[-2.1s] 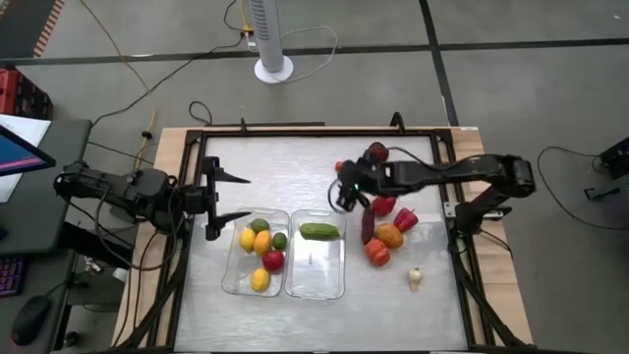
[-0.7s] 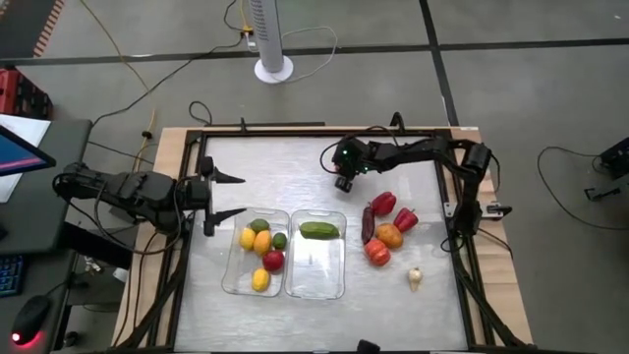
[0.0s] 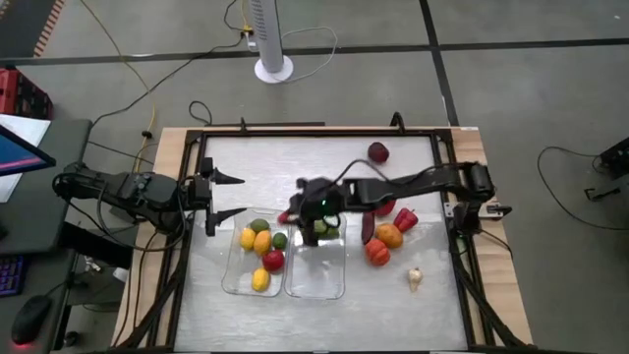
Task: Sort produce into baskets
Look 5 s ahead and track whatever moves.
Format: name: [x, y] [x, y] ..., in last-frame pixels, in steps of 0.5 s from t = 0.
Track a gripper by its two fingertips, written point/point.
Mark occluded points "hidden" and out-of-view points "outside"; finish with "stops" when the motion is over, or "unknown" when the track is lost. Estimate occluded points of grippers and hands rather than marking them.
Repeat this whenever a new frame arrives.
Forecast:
small red strawberry: [283, 218] [274, 236] [273, 228] [273, 228] [273, 228] [273, 228] [273, 228] hidden hidden hidden hidden
dark purple round fruit: [378, 152] [378, 152] [378, 152] hidden hidden hidden [289, 215] [262, 228] [271, 229] stops
robot's right gripper: [284, 225]/[283, 217] [273, 243]/[270, 222] [335, 169]/[346, 151] [363, 151]/[379, 138] [367, 162]/[382, 151] [337, 172]/[348, 158] [275, 232]/[276, 207] [255, 243]/[254, 216] [307, 221]/[312, 195] [370, 202]/[386, 184] [378, 206]/[393, 192]

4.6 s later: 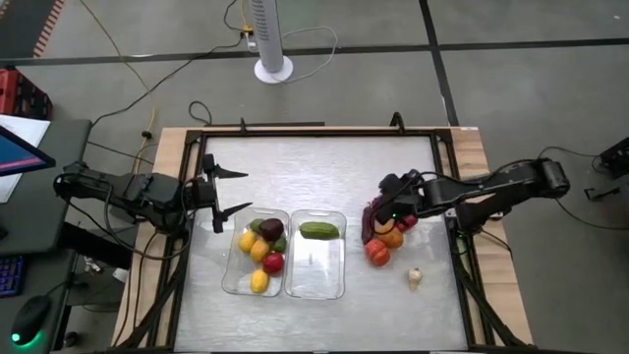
red bell pepper: [383, 204] [378, 201] [372, 199] [340, 215] [328, 252] [325, 272] [322, 284] stops
long dark red chili pepper: [367, 225] [367, 225] [367, 225] [367, 225] [367, 225] [367, 225] [369, 225] [376, 224] [335, 244] [314, 252] [311, 253]
robot's right gripper: [375, 199]/[391, 183] [379, 205]/[394, 192] [369, 201]/[381, 190] [328, 220]/[332, 201] [327, 234]/[331, 211] [364, 227]/[379, 212] [364, 220]/[378, 207] [369, 218]/[377, 209] [323, 242]/[324, 227] [310, 247]/[311, 227] [372, 249]/[379, 230]

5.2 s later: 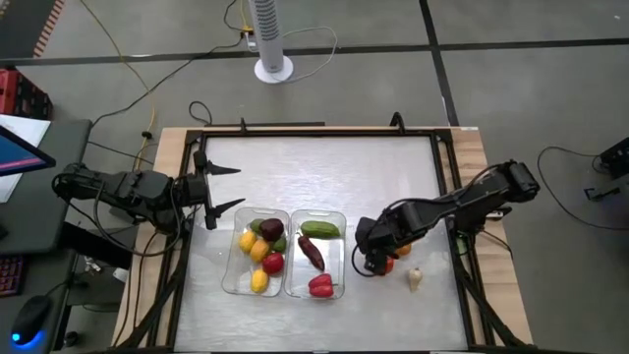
small red-orange pumpkin: [383, 261] [384, 261] hidden hidden hidden [323, 250] stops
brown potato: [399, 241] hidden hidden hidden hidden [401, 243] hidden hidden hidden [328, 238] [311, 263]
robot's left gripper: [241, 172]/[246, 198] [241, 171]/[246, 198] [241, 172]/[246, 198] [247, 181]/[250, 206] [250, 191]/[249, 217] [251, 202]/[246, 229] [252, 200]/[247, 226] stops
robot's right gripper: [371, 258]/[378, 238] [372, 259]/[394, 247] [377, 263]/[400, 253] [377, 262]/[395, 249] [361, 260]/[377, 246] [320, 257]/[332, 233] [381, 259]/[396, 239] [394, 252]/[411, 236] [398, 244]/[411, 232] [346, 247]/[356, 232] [332, 270]/[344, 249]

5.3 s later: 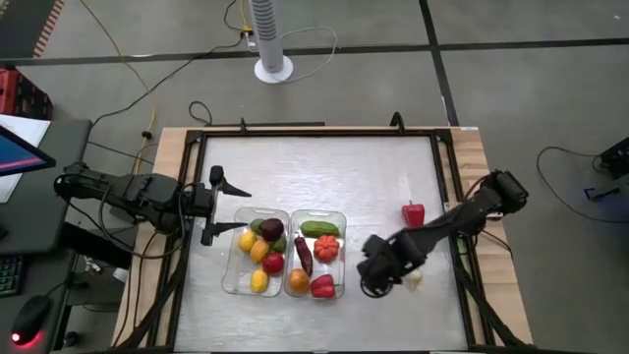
white garlic bulb: [415, 278] hidden hidden hidden [318, 251] [322, 263] stops
red bell pepper: [413, 215] [413, 215] [413, 215] [413, 215] [413, 215] [413, 215] hidden hidden hidden [344, 230] [335, 239]
robot's right gripper: [379, 280]/[394, 261] [411, 289]/[427, 274] [410, 279]/[424, 266] [405, 275]/[411, 268] [332, 251]/[337, 242] [339, 247]/[349, 229] [395, 225]/[411, 210] [407, 220]/[428, 205] [404, 219]/[422, 206] [364, 231]/[378, 219] [323, 241]/[332, 225]

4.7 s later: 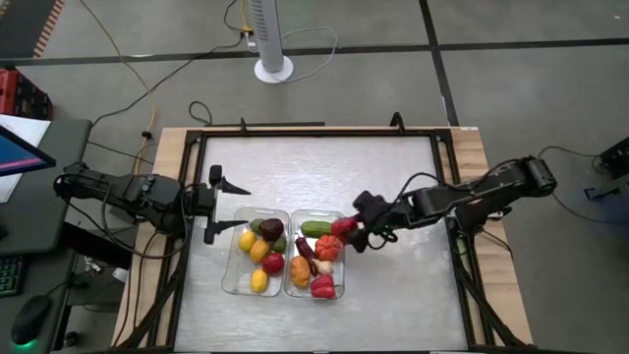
red bell pepper: [344, 230] [328, 244] [313, 259] stops
robot's left gripper: [251, 195]/[249, 220] [251, 191]/[250, 217] [232, 175]/[234, 200] [209, 159]/[214, 181] [212, 157]/[219, 176] [218, 163]/[225, 184] [237, 188]/[238, 210] [243, 191]/[246, 212] stops
robot's right gripper: [342, 234]/[353, 220] [321, 245]/[330, 229] [351, 218]/[361, 199] [375, 196]/[384, 182] [382, 195]/[389, 182] stops

